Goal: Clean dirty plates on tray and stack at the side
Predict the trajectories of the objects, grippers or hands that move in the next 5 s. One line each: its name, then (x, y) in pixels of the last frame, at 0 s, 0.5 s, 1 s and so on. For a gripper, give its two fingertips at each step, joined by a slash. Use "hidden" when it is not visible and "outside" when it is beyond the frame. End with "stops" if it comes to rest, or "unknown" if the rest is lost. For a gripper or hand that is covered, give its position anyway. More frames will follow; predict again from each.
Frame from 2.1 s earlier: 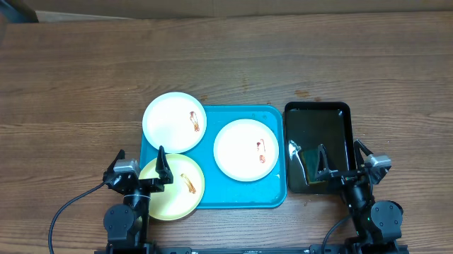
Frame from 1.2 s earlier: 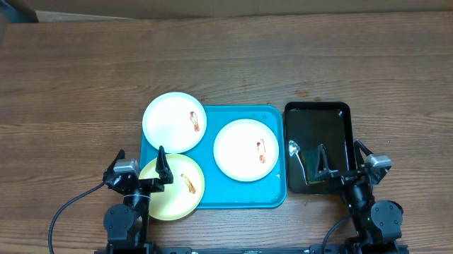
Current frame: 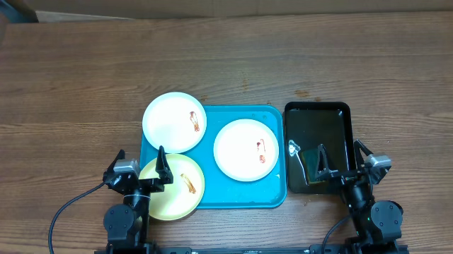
robot's left gripper: (124, 151)/(160, 147) (124, 151)/(160, 147) (124, 151)/(160, 147) (124, 151)/(160, 147) (124, 151)/(160, 147) (124, 151)/(160, 147) (124, 151)/(160, 147) (124, 151)/(160, 147) (116, 150)/(153, 144) (139, 158)/(175, 161) (159, 140)/(191, 138)
robot's right gripper: (321, 147)/(355, 142) (318, 148)/(351, 142) (329, 148)/(367, 144) (313, 128)/(347, 129) (301, 152)/(328, 157) (302, 157)/(323, 161) (297, 154)/(327, 161) (309, 176)/(322, 178) (299, 167)/(332, 174) (298, 156)/(332, 161) (298, 159)/(331, 164)

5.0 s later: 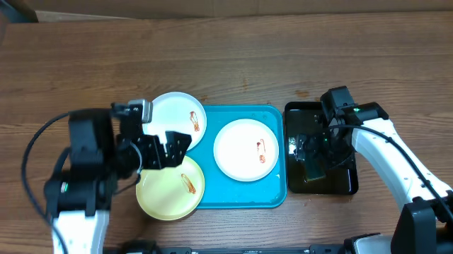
green and yellow sponge: (312, 163) (312, 163) (312, 164) (310, 164) (310, 164) (310, 163) (310, 162) (313, 159) (318, 151) (322, 151) (310, 147)
robot's left gripper: (157, 139)/(190, 138) (192, 154)/(213, 153) (201, 155)/(222, 155) (208, 154)/(227, 154) (214, 156)/(217, 156) (214, 155)/(218, 155) (213, 155)/(219, 155) (213, 156)/(219, 156) (217, 154)/(217, 154) (216, 150)/(221, 150) (215, 152)/(215, 152)
robot's right gripper: (298, 159)/(331, 164) (300, 160)/(323, 164) (299, 161)/(324, 167) (303, 168)/(320, 172) (307, 171)/(317, 173) (300, 163)/(322, 168) (300, 155)/(319, 160) (312, 171)/(312, 172) (323, 155)/(323, 155) (325, 156)/(326, 156) (318, 153)/(319, 153)

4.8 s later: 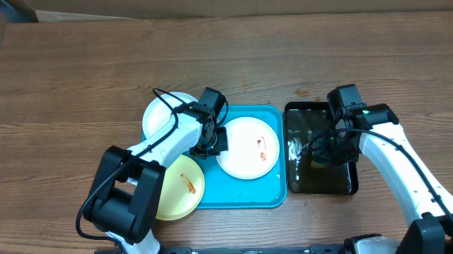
green and yellow sponge: (321, 152) (295, 140) (268, 134) (266, 146) (266, 145) (265, 146) (261, 147) (256, 149) (246, 150) (267, 124) (311, 142)
robot's right gripper: (321, 156)/(322, 156) (304, 143)/(304, 143) (273, 142)/(273, 142) (272, 148)/(279, 147) (272, 144)/(276, 143) (273, 146)/(273, 146) (268, 150)/(268, 150) (261, 153)/(261, 153) (247, 155)/(247, 155) (269, 115)/(269, 115) (318, 146)/(318, 146)

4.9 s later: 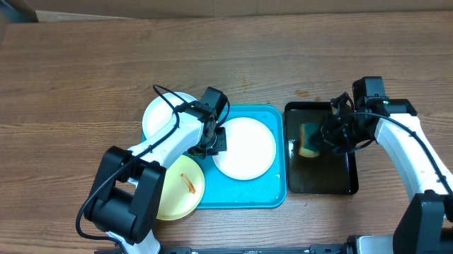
pale pink plate: (244, 148) (236, 135) (230, 124) (235, 118) (241, 111) stops
green and yellow sponge: (309, 140) (318, 150) (325, 158) stops
robot's left gripper: (213, 151)/(213, 151) (205, 134)/(205, 134) (205, 121)/(205, 121) (212, 113)/(212, 113) (220, 107)/(220, 107) stops
robot's right gripper: (311, 143)/(311, 143) (321, 157)/(337, 162) (316, 164)/(343, 174) (315, 168)/(343, 178) (315, 165)/(340, 176) (317, 166)/(336, 175) (316, 164)/(336, 173) (316, 150)/(340, 160) (317, 153)/(339, 162) (313, 150)/(338, 161) (324, 168)/(330, 170)

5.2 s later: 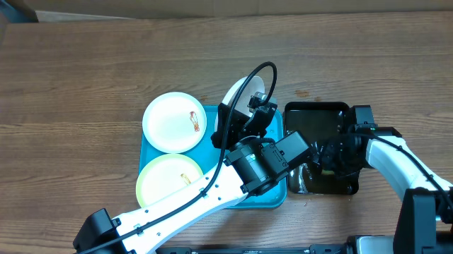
pale pink plate: (239, 109) (239, 109) (234, 105) (234, 104) (200, 88) (131, 90) (108, 113) (105, 122) stops
white plate: (174, 122) (174, 122) (174, 122) (174, 122) (174, 122) (174, 122) (174, 122) (174, 122) (174, 122) (174, 122) (187, 124)
robot's left gripper: (220, 106)/(220, 106) (220, 106)/(220, 106) (215, 102)/(215, 102) (211, 99)/(211, 99) (181, 96)/(181, 96) (75, 106)/(75, 106) (81, 130)/(81, 129) (66, 141)/(86, 123) (120, 116)/(133, 107) (138, 117)/(154, 112) (155, 126)/(169, 120)
robot's right gripper: (314, 161)/(338, 172) (315, 158)/(337, 168) (314, 163)/(338, 173) (313, 167)/(342, 178) (314, 152)/(345, 164) (309, 151)/(339, 161) (306, 154)/(337, 164) stops

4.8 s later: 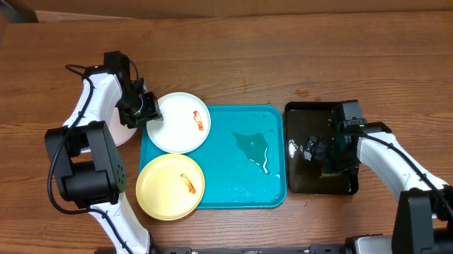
white plate: (178, 123) (199, 126) (202, 127) (205, 127) (206, 127) (206, 131) (206, 135) stops
green and yellow sponge: (330, 160) (330, 160) (330, 160) (329, 160) (329, 160) (325, 159) (322, 158) (323, 158) (322, 162) (328, 154) (331, 147)
robot's left gripper: (148, 124)/(162, 119) (168, 128)/(183, 124) (167, 130)/(180, 128) (173, 131)/(184, 130) (174, 135)/(180, 134) (175, 136)/(179, 136) (175, 136)/(179, 136) (175, 135)/(180, 135) (175, 135)/(180, 135) (179, 135)/(179, 135) (179, 135)/(179, 135)
robot's right gripper: (307, 156)/(338, 165) (307, 156)/(338, 165) (307, 155)/(338, 164) (310, 157)/(337, 164) (310, 156)/(337, 164) (323, 158)/(325, 158) (316, 157)/(333, 162) (324, 162)/(326, 163) (323, 159)/(326, 160) (331, 141)/(331, 141) (333, 144)/(333, 144)

